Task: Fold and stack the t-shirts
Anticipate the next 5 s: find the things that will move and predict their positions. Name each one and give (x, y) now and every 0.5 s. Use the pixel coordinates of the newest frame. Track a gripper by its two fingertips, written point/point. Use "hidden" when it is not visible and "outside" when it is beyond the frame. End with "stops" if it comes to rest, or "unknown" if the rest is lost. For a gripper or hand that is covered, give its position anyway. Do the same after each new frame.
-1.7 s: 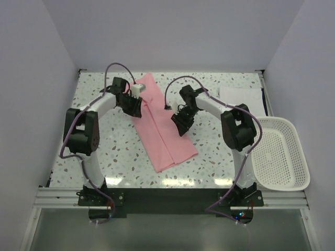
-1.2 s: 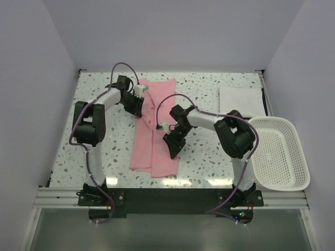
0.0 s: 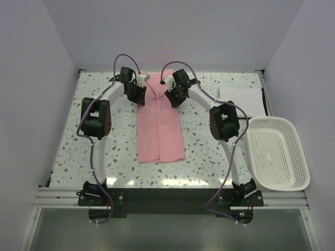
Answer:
pink t-shirt: (159, 117) (159, 116) (158, 116) (158, 116) (158, 116) (157, 116) (157, 117) (158, 110) (158, 108) (157, 105) (157, 102)
robot's left gripper: (141, 103)/(145, 105) (138, 104)/(145, 111) (141, 146)/(141, 157) (144, 152)/(143, 162) (145, 154)/(143, 161) (144, 160)/(144, 160) (145, 156)/(145, 156) (145, 124)/(145, 124) (145, 110)/(145, 110) (145, 109)/(145, 109) (144, 102)/(144, 105)
robot's right gripper: (173, 107)/(176, 104) (173, 112)/(179, 103) (184, 159)/(181, 149) (181, 161)/(178, 154) (179, 161)/(177, 158) (177, 159)/(177, 159) (179, 151)/(178, 150) (176, 122)/(176, 122) (176, 110)/(175, 109) (176, 109)/(176, 109) (175, 105)/(175, 101)

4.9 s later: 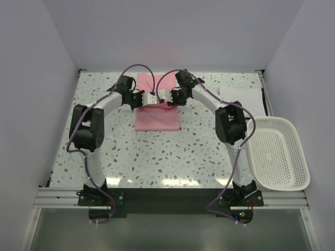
pink t-shirt: (157, 102) (157, 102) (157, 102) (157, 103) (156, 104) (158, 104) (158, 104) (157, 104) (156, 103) (159, 115) (162, 128)
robot's left gripper: (145, 104)/(145, 105) (125, 92)/(130, 97) (149, 122)/(154, 123) (152, 129)/(157, 126) (147, 132)/(151, 128) (133, 115)/(141, 126) (145, 132)/(147, 139) (146, 129)/(147, 134) (145, 128)/(145, 128) (144, 130)/(144, 130) (147, 134)/(147, 134)
robot's right gripper: (175, 106)/(174, 102) (179, 102)/(181, 93) (164, 124)/(171, 123) (162, 128)/(168, 133) (169, 128)/(175, 133) (180, 121)/(184, 111) (177, 133)/(177, 125) (179, 131)/(178, 128) (177, 123)/(177, 123) (179, 128)/(179, 127) (181, 126)/(181, 125)

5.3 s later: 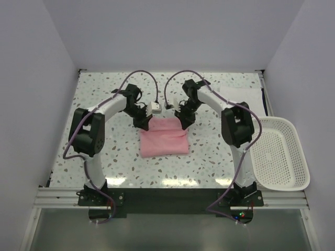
pink t-shirt: (164, 138) (161, 148) (160, 154) (160, 154) (160, 153) (161, 151) (161, 151) stops
robot's left gripper: (148, 129)/(148, 129) (147, 139)/(147, 140) (152, 134)/(152, 141) (158, 140)/(158, 147) (159, 142)/(159, 143) (162, 133)/(162, 134) (161, 127)/(161, 133) (156, 127)/(157, 135) (169, 149)/(167, 160) (182, 161)/(179, 171) (181, 168)/(180, 173)
robot's right gripper: (183, 129)/(183, 129) (183, 144)/(183, 143) (175, 126)/(176, 125) (161, 135)/(162, 134) (161, 139)/(162, 139) (162, 140)/(162, 140) (162, 141)/(164, 140) (165, 129)/(169, 124) (185, 130)/(190, 127) (184, 139)/(189, 137) (185, 138)/(186, 137)

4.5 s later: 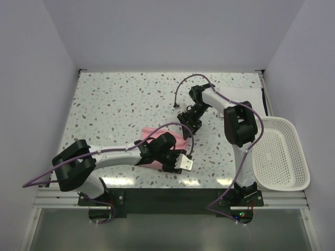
pink t-shirt: (163, 150) (163, 150) (163, 149) (163, 146) (163, 145) (164, 141) (165, 138) (165, 138) (165, 137) (167, 135) (172, 132)
robot's left gripper: (182, 161)/(179, 171) (181, 169)/(180, 172) (180, 172)/(179, 172) (178, 147)/(178, 155) (153, 127)/(159, 135) (150, 132)/(155, 132) (151, 126)/(156, 128) (154, 150)/(159, 146) (157, 149)/(161, 150) (152, 154)/(155, 150) (147, 133)/(152, 137)
robot's right gripper: (184, 139)/(189, 137) (185, 138)/(186, 137) (186, 135)/(187, 135) (185, 129)/(186, 129) (179, 119)/(188, 113) (174, 128)/(183, 129) (173, 123)/(181, 124) (171, 142)/(179, 148) (167, 147)/(176, 151) (172, 149)/(179, 154) (178, 144)/(185, 146)

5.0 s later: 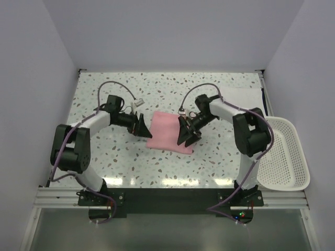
pink t-shirt: (172, 132) (173, 132) (173, 132) (172, 131) (175, 132) (177, 133) (187, 125) (199, 108) (216, 99) (222, 97) (233, 95)
robot's left gripper: (147, 133)/(152, 137) (180, 138)/(179, 151) (189, 155)/(188, 160) (191, 147)/(191, 149) (195, 145)/(195, 145) (197, 140)/(197, 140) (196, 133)/(197, 140) (179, 131)/(182, 149) (170, 136)/(174, 154) stops
robot's right gripper: (178, 144)/(185, 146) (197, 133)/(210, 135) (198, 136)/(212, 140) (197, 135)/(211, 140) (191, 133)/(203, 141) (187, 127)/(194, 134) (192, 124)/(192, 124) (205, 96)/(205, 96) (223, 85)/(223, 85) (228, 82)/(229, 82) (243, 81)/(244, 81)

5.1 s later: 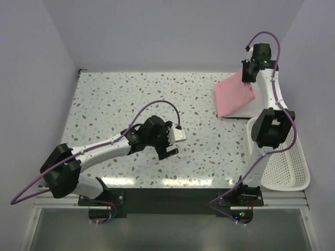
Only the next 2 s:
pink t-shirt: (234, 95) (237, 96) (239, 99) stops
robot's left gripper: (169, 136)/(173, 154) (167, 139)/(171, 156) (166, 135)/(171, 152) (143, 113)/(154, 121) (108, 112)/(122, 118)
robot's right gripper: (244, 81)/(245, 81) (249, 84)/(249, 84) (245, 91)/(254, 90) (241, 85)/(259, 84) (215, 117)/(231, 112)

